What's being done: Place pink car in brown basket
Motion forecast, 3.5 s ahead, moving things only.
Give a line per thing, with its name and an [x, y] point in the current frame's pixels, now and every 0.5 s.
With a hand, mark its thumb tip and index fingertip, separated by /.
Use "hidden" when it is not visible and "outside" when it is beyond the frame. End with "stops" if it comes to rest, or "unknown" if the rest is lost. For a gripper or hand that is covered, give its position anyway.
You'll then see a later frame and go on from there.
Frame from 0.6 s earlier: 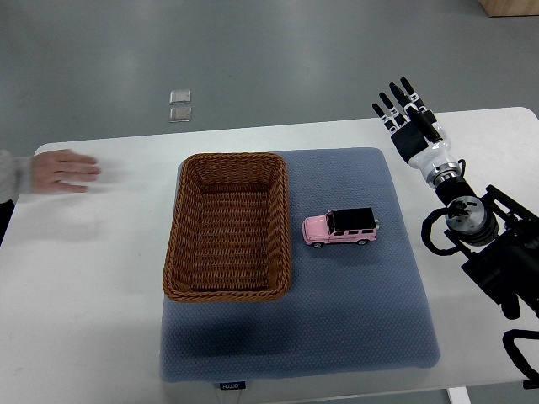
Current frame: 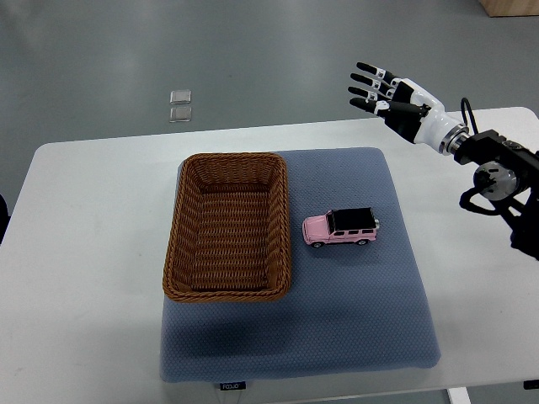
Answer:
pink toy car: [340, 227] [340, 227] [340, 227] [340, 221] [339, 191] [339, 160] [242, 193] [225, 223]
right robot hand: [377, 107]/[358, 65] [371, 156]/[347, 117] [364, 204]/[336, 168] [359, 237]/[327, 203] [358, 203]/[330, 171] [358, 170]/[334, 138] [258, 201]/[235, 170] [241, 227]/[211, 193]

